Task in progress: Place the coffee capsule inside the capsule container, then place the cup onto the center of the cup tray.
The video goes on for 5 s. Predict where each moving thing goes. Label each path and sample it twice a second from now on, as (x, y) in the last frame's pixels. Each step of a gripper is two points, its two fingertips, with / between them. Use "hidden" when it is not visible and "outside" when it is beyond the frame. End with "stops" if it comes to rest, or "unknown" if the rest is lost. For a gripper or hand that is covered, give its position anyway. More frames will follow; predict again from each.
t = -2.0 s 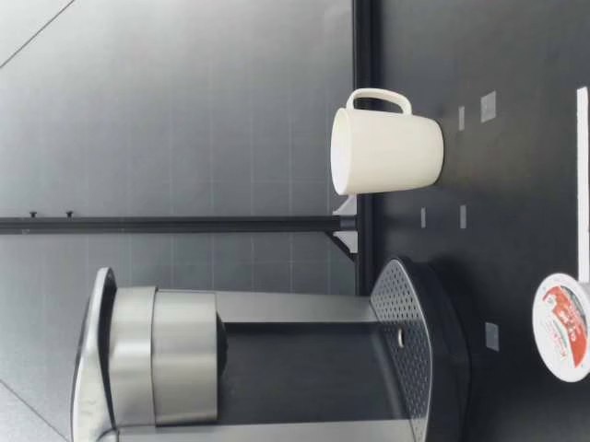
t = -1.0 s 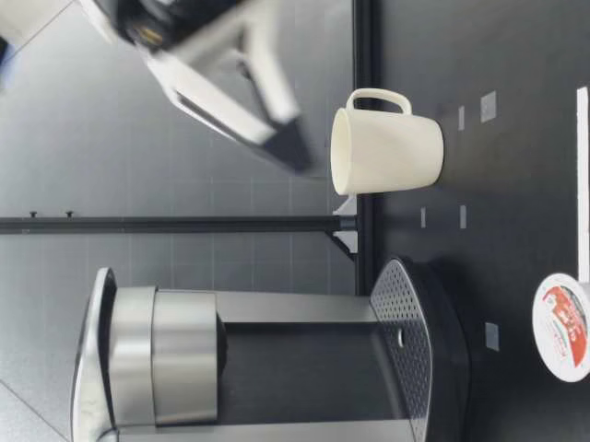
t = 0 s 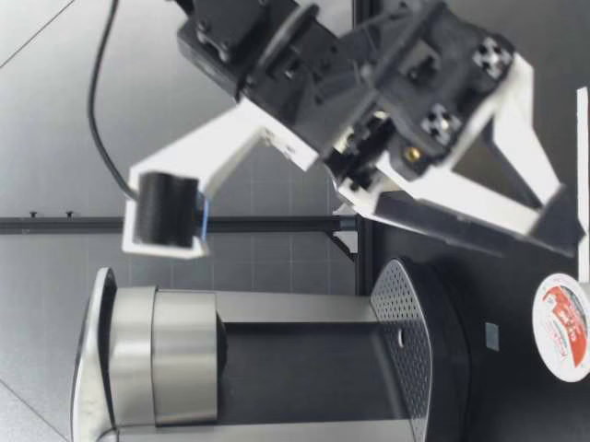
white coffee capsule with red label: (570, 327) (570, 327) (571, 328) (572, 329) (500, 291) (429, 245) (360, 168) (292, 91) (269, 74) (257, 73) (251, 75)
right gripper: (576, 249)/(505, 249) (588, 293)/(534, 289) (588, 318)/(558, 311) (588, 339)/(581, 330) (502, 296)/(479, 290) (418, 244)/(385, 242) (348, 155)/(317, 163) (279, 66)/(250, 84) (256, 47)/(227, 65) (244, 46)/(215, 62) (239, 49)/(210, 63)
left gripper: outside outside outside outside outside (41, 416)/(36, 418) (100, 351)/(96, 355) (160, 286)/(156, 291) (153, 283)/(149, 286) (129, 295)/(126, 296) (116, 303)/(112, 303)

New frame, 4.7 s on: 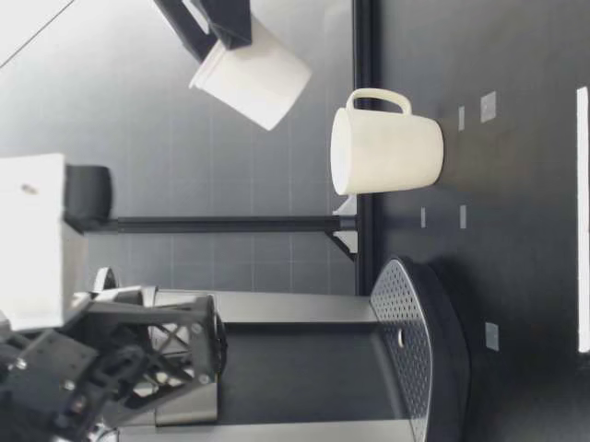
white coffee capsule with red label: (252, 73) (250, 77) (248, 81) (247, 83) (243, 85) (229, 91) (208, 99) (152, 121) (83, 186) (38, 259) (65, 281)
silver coffee machine lid with handle: (112, 359) (111, 359) (109, 358) (97, 359) (77, 361) (64, 364) (52, 368) stops
silver capsule container: (181, 357) (181, 357) (181, 357) (181, 357) (180, 357) (175, 355) (166, 346) (162, 342) stops
right gripper: (240, 45)/(210, 61) (238, 51)/(209, 65) (237, 56)/(209, 69) (236, 60)/(208, 72) (232, 62)/(205, 73) (216, 69)/(192, 76) (193, 78)/(172, 80) (136, 100)/(122, 97) (64, 175)/(58, 164) (17, 262)/(17, 246) (48, 285)/(47, 270)
left gripper: (120, 300)/(116, 300) (113, 304)/(110, 304) (107, 309)/(103, 309) (73, 322)/(69, 322) (17, 344)/(14, 344) (0, 373)/(0, 373) outside outside outside outside outside

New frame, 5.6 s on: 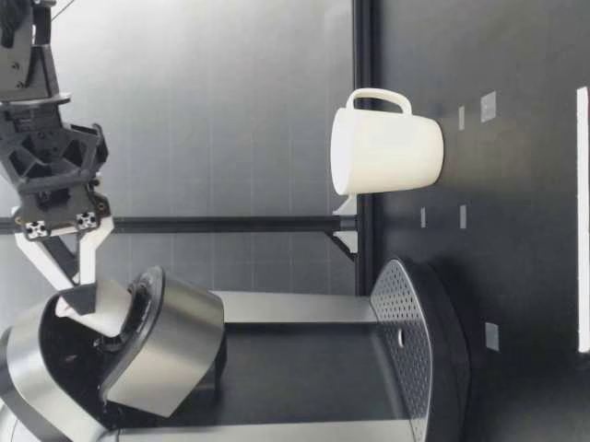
white coffee capsule with red label: (96, 308) (114, 314) (125, 319) (125, 319) (125, 319) hidden hidden hidden hidden hidden hidden
silver coffee machine lid with handle: (48, 370) (48, 370) (48, 370) (48, 370) (48, 370) (63, 366) (80, 362) (94, 360) (111, 359) stops
silver capsule container: (162, 342) (162, 342) (162, 342) (162, 342) (162, 342) (172, 351) (180, 357) stops
right gripper: (85, 313)/(83, 298) (94, 326)/(92, 306) (83, 316)/(82, 297) (47, 271)/(47, 260) (16, 225)/(24, 210) (1, 198)/(10, 181) (0, 189)/(3, 172) (0, 170)/(0, 154) (0, 143)/(0, 129) (68, 128)/(66, 120) (137, 113)/(132, 110)
left gripper: outside outside outside outside outside outside (9, 393)/(6, 391) (29, 374)/(25, 372) (63, 343)/(58, 341) (51, 358)/(46, 356) (38, 374)/(34, 371)

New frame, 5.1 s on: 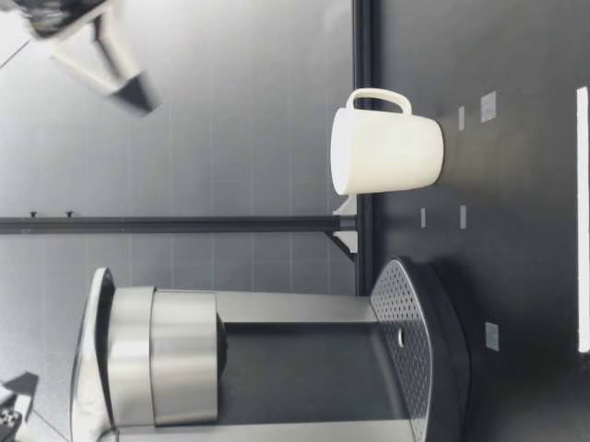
white mug: (385, 147) (385, 147) (385, 147) (385, 147) (385, 147) (385, 147) (384, 151) (361, 190) (332, 257) (333, 296) (343, 309)
right gripper: (150, 110)/(146, 109) (211, 102)/(203, 105) (271, 94)/(261, 102) (332, 86)/(319, 99) (353, 93)/(346, 102) (374, 100)/(373, 106) (380, 108)/(381, 111) (356, 146)/(356, 147) (329, 213)/(332, 210) (329, 254)/(348, 258) (340, 267)/(353, 271)
left gripper: (36, 377)/(31, 374) (29, 390)/(24, 388) (22, 404)/(17, 401) (15, 418)/(10, 415) (17, 416)/(13, 413) (20, 413)/(16, 410) (23, 413)/(19, 409) (25, 416)/(21, 412) (25, 425)/(20, 422) (24, 432)/(19, 428) (20, 436)/(16, 433)

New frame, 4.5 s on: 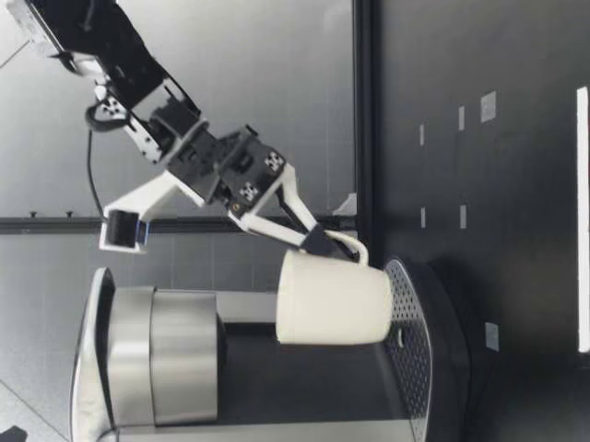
white mug: (333, 296) (343, 309) (352, 324) (352, 324) (356, 330) stops
right gripper: (329, 254)/(348, 258) (340, 267)/(353, 271) (349, 282)/(360, 285) (349, 282)/(360, 285) (355, 282)/(371, 287) (329, 222)/(333, 224) (295, 159)/(289, 158) (271, 137)/(268, 135) (275, 136)/(272, 134) stops
left gripper: (24, 432)/(19, 428) (20, 436)/(16, 433) (22, 437)/(18, 434) (23, 437)/(18, 434) (27, 437)/(22, 434) (23, 418)/(19, 414) (29, 389)/(25, 386) (31, 375)/(27, 370) (55, 362)/(52, 357) (74, 356)/(72, 351) (74, 356)/(72, 351)

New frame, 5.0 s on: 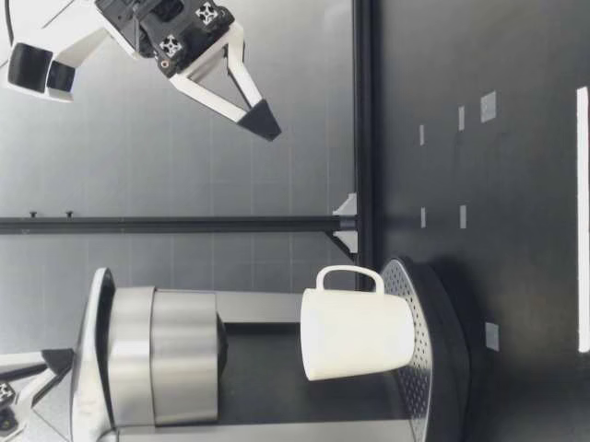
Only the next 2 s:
left gripper: (74, 356)/(72, 351) (44, 355)/(41, 350) (66, 330)/(64, 324) (78, 329)/(76, 323) (78, 329)/(76, 323)

